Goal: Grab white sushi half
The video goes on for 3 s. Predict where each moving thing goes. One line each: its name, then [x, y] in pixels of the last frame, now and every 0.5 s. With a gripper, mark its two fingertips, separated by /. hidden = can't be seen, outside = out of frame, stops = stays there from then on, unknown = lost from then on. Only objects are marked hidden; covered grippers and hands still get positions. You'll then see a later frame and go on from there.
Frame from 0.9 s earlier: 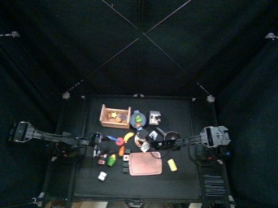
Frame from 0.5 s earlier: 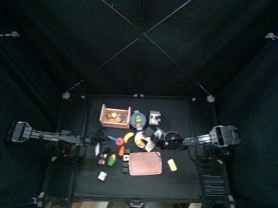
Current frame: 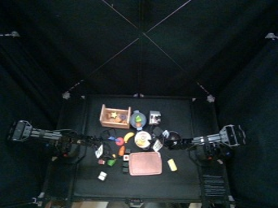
robot's left gripper: [114, 151]/[115, 159] [109, 154]/[112, 162] [102, 158]/[108, 165] [101, 169]/[108, 176] [100, 174]/[107, 182] stops
robot's right gripper: [147, 142]/[151, 136] [151, 143]/[155, 137] [151, 143]/[155, 137] [153, 145]/[158, 139] [153, 146]/[157, 140] stops

